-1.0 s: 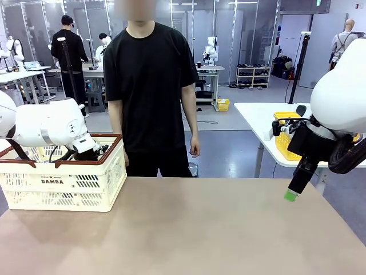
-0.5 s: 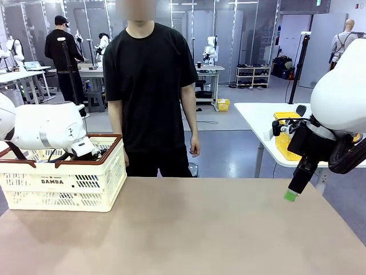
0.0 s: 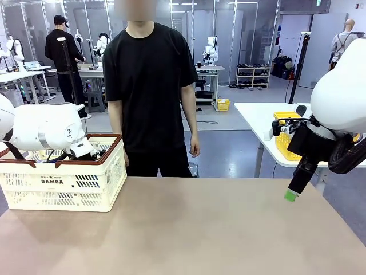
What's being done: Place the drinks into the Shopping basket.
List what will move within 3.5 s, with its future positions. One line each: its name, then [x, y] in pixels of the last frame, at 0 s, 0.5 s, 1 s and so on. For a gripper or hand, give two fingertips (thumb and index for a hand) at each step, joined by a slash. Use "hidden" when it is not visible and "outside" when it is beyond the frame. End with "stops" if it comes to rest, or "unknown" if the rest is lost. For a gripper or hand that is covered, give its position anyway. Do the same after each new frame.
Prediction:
hand on the left: [128, 165]/[125, 168] [128, 165]/[125, 168] [128, 165]/[125, 168] [129, 165]/[125, 168] [129, 164]/[126, 167] [133, 164]/[129, 167] [140, 164]/[136, 167] [147, 163]/[143, 167]
hand on the right: [192, 154]/[193, 157] [192, 154]/[193, 157] [192, 153]/[193, 156] [192, 153]/[193, 156] [192, 152]/[193, 156] [195, 152]/[196, 155] [201, 151]/[202, 154] [208, 151]/[209, 154]
robot's left gripper: [87, 189]/[92, 181] [85, 189]/[92, 177] [84, 179]/[91, 166] [80, 162]/[87, 149] [80, 161]/[88, 148] [80, 161]/[88, 148] [80, 161]/[88, 147] [77, 136]/[85, 122]

